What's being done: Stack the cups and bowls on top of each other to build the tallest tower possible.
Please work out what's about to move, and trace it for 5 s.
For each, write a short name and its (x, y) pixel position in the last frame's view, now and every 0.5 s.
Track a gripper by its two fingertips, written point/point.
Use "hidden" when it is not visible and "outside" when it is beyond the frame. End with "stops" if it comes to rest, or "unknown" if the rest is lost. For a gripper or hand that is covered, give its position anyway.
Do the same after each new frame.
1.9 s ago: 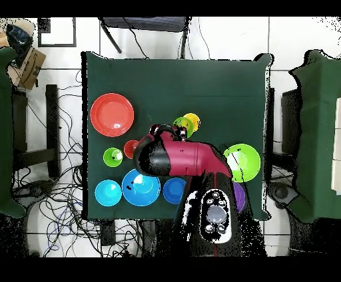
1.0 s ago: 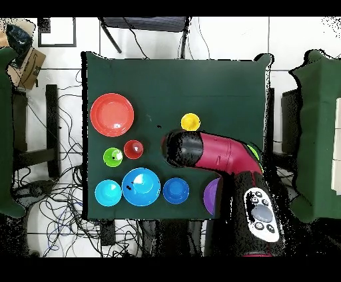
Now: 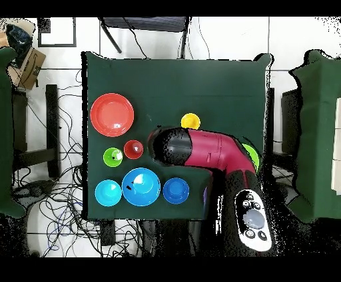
green cup: hidden hidden hidden (169, 138) (172, 145) (172, 147) (173, 148) (174, 148) (174, 148) (176, 149) (177, 148)
gripper: (176, 138)/(176, 138) (171, 138)/(171, 138) (167, 139)/(167, 139) (160, 136)/(160, 136) (162, 141)/(162, 141) (162, 145)/(162, 145) (164, 146)/(164, 146) (165, 146)/(165, 146) (165, 146)/(165, 146) (165, 145)/(173, 146) (165, 145)/(175, 146)

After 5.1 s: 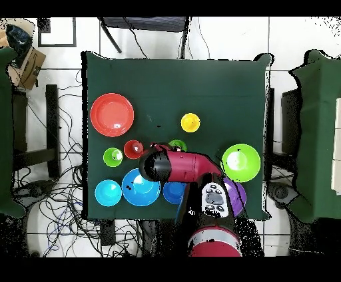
gripper: (165, 145)/(175, 146) (165, 143)/(175, 145) (164, 144)/(175, 146) (163, 150)/(174, 152) (163, 155)/(174, 157) (167, 155)/(178, 157) (167, 157)/(177, 159) (158, 161)/(168, 163) (153, 164)/(163, 166) (145, 168)/(155, 170) (133, 171)/(143, 174)

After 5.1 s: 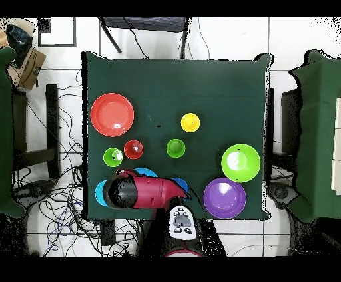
gripper: (131, 171)/(142, 174) (127, 174)/(137, 177) (129, 175)/(138, 178) (130, 180)/(140, 183) (131, 182)/(140, 186) (130, 182)/(139, 185) (126, 182)/(135, 185) (123, 182)/(132, 185) (122, 179)/(132, 183) (120, 175)/(130, 179) (120, 173)/(130, 177)

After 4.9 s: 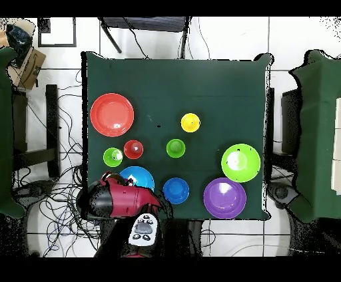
gripper: (120, 174)/(130, 177) (121, 174)/(131, 178) (122, 179)/(131, 182) (123, 180)/(132, 183) (121, 179)/(130, 183) (120, 178)/(129, 182) (119, 177)/(128, 181) (118, 177)/(127, 181) (117, 177)/(126, 181) (116, 176)/(125, 180) (113, 174)/(123, 179)

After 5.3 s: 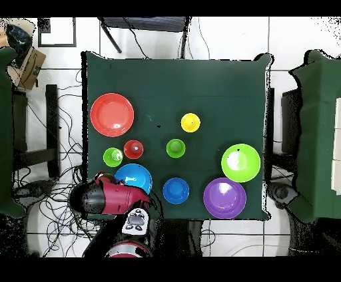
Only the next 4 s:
large blue bowl: (133, 182) (133, 182) (135, 183) (138, 184) (143, 187) (148, 188) (157, 184) (166, 165) (164, 148)
gripper: (112, 175)/(121, 179) (113, 177)/(122, 181) (118, 178)/(126, 182) (124, 181)/(128, 183) (128, 174)/(129, 174) (132, 177)/(132, 177) (139, 175)/(139, 175) (150, 153)/(150, 153) (152, 138)/(152, 138)

